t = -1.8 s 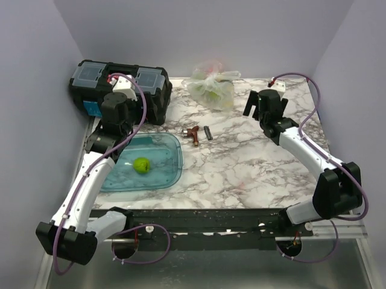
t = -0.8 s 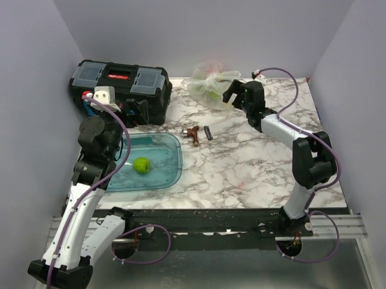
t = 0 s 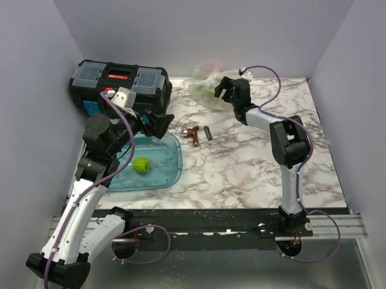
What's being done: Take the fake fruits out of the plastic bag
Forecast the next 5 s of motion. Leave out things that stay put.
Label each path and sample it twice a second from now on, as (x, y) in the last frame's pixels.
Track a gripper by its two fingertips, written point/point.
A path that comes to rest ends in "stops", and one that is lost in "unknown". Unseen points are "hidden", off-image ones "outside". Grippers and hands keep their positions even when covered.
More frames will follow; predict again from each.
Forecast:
translucent plastic bag with fake fruits: (211, 85) (212, 87) (222, 105) (222, 132) (221, 156) (215, 162) (215, 163) (215, 163) (215, 164) stops
robot's left gripper: (154, 104)/(173, 114) (159, 105)/(177, 115) (167, 107)/(183, 115) (183, 115)/(196, 122) (195, 125)/(208, 134) (198, 130)/(211, 140) (197, 129)/(210, 140) (194, 126)/(208, 138) (202, 134)/(215, 146) (204, 155)/(215, 164) (205, 160)/(211, 166)
robot's right gripper: (217, 89)/(231, 93) (225, 99)/(225, 99) (234, 116)/(234, 116) (239, 148)/(239, 148) (223, 174)/(223, 174) (217, 173)/(222, 174) (220, 152)/(231, 155) (214, 152)/(226, 155) (217, 155)/(219, 155) stops

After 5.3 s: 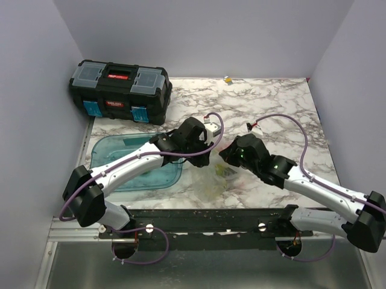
translucent plastic bag with fake fruits: (215, 168) (214, 168) (213, 168) (213, 170) (216, 169) (226, 166) (216, 176) (218, 175) stops
robot's left gripper: (207, 162)/(209, 163) (207, 161)/(207, 161) (209, 160)/(209, 160) (211, 161)/(211, 161) (211, 161)/(211, 161) (209, 159)/(212, 162) (217, 158)/(224, 166) (215, 161)/(217, 164) (215, 161)/(215, 161) (214, 163)/(214, 163) (211, 159)/(218, 167)
robot's right gripper: (221, 153)/(221, 153) (246, 148)/(247, 149) (215, 158)/(226, 158) (218, 156)/(222, 156) (229, 152)/(229, 152) (242, 152)/(242, 152) (226, 154)/(226, 154) (230, 152)/(230, 152) (248, 150)/(248, 150) (224, 155)/(235, 155) (224, 155)/(224, 155)

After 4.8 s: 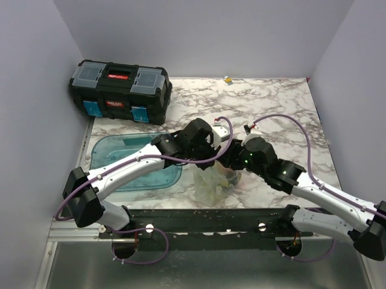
translucent plastic bag with fake fruits: (217, 175) (219, 171) (222, 167) (221, 170) (221, 173) (223, 173) (224, 171) (230, 162) (226, 168) (223, 173) (226, 170)
robot's left gripper: (213, 163)/(214, 164) (212, 157)/(219, 166) (204, 151)/(216, 167) (215, 159)/(222, 167) (214, 161)/(214, 161) (216, 162)/(216, 162) (216, 156)/(216, 156) (210, 151)/(210, 151) (209, 150)/(217, 161) (214, 157)/(219, 165) (214, 153)/(214, 153)
robot's right gripper: (218, 157)/(224, 157) (229, 152)/(229, 152) (232, 152)/(232, 152) (230, 152)/(230, 152) (227, 152)/(232, 153) (223, 147)/(233, 149) (240, 144)/(240, 144) (251, 144)/(251, 144) (237, 150)/(237, 150) (232, 150)/(232, 150) (244, 147)/(244, 147)

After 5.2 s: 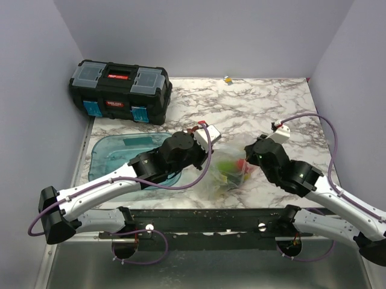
translucent plastic bag with fake fruits: (228, 167) (222, 169) (221, 168) (217, 162) (213, 162) (212, 159) stops
robot's left gripper: (212, 150)/(212, 150) (206, 147)/(206, 147) (205, 147)/(205, 147) (199, 144)/(199, 144) (201, 145)/(201, 145) (201, 145)/(201, 145) (202, 146)/(202, 146) (202, 146)/(202, 146) (202, 146)/(202, 146) stops
robot's right gripper: (249, 147)/(249, 147) (232, 152)/(246, 147) (218, 150)/(231, 142) (249, 142)/(250, 141) (212, 154)/(229, 142) (226, 137)/(237, 136) (222, 143)/(240, 137) (213, 143)/(228, 141) (214, 145)/(226, 146) (211, 141)/(222, 143) (220, 142)/(220, 142)

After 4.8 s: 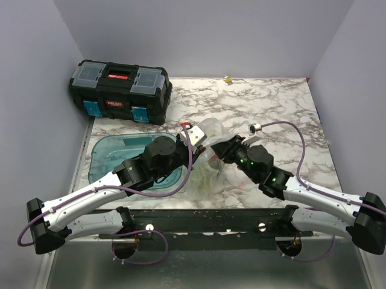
translucent plastic bag with fake fruits: (206, 158) (213, 157) (232, 157) (239, 158) (243, 158) (243, 159) (234, 161) (228, 155) (229, 142) (237, 125) (239, 147)
robot's left gripper: (205, 148)/(205, 148) (203, 148)/(203, 148) (203, 142)/(215, 152) (221, 141)/(236, 162) (238, 147)/(249, 173) (250, 155)/(257, 174) (229, 158)/(229, 158) (194, 126)/(194, 126) (186, 117)/(186, 117) (208, 74)/(208, 74) (203, 132)/(203, 132)
robot's right gripper: (212, 143)/(214, 144) (239, 137)/(239, 137) (259, 127)/(259, 127) (254, 127)/(254, 127) (253, 127)/(253, 127) (253, 127)/(253, 127) (257, 127)/(257, 127) (260, 123)/(260, 123) (280, 113)/(280, 113) (274, 97)/(274, 97) (264, 132)/(264, 132)

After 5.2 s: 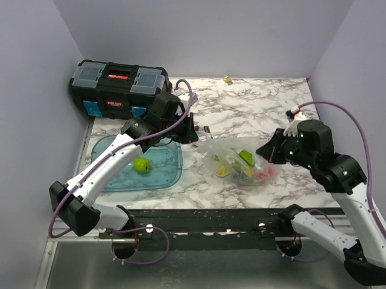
translucent plastic bag with fake fruits: (239, 161) (240, 161) (244, 161) (248, 161) (249, 158) (247, 150) (238, 145) (234, 151) (237, 154) (237, 153) (232, 154)
robot's left gripper: (198, 138)/(198, 138) (182, 128)/(195, 137) (194, 140)/(214, 151) (203, 133)/(227, 140) (208, 149)/(212, 151) (219, 108)/(219, 108) (183, 134)/(200, 146) (194, 155)/(203, 173) (219, 150)/(229, 154) (214, 169)/(223, 172) (206, 167)/(220, 174)
robot's right gripper: (257, 150)/(257, 150) (253, 169)/(256, 169) (262, 145)/(280, 146) (248, 140)/(269, 137) (255, 142)/(262, 141) (280, 114)/(280, 114) (246, 151)/(246, 151) (236, 149)/(236, 149) (236, 145)/(236, 145) (247, 128)/(247, 128) (244, 134)/(255, 132)

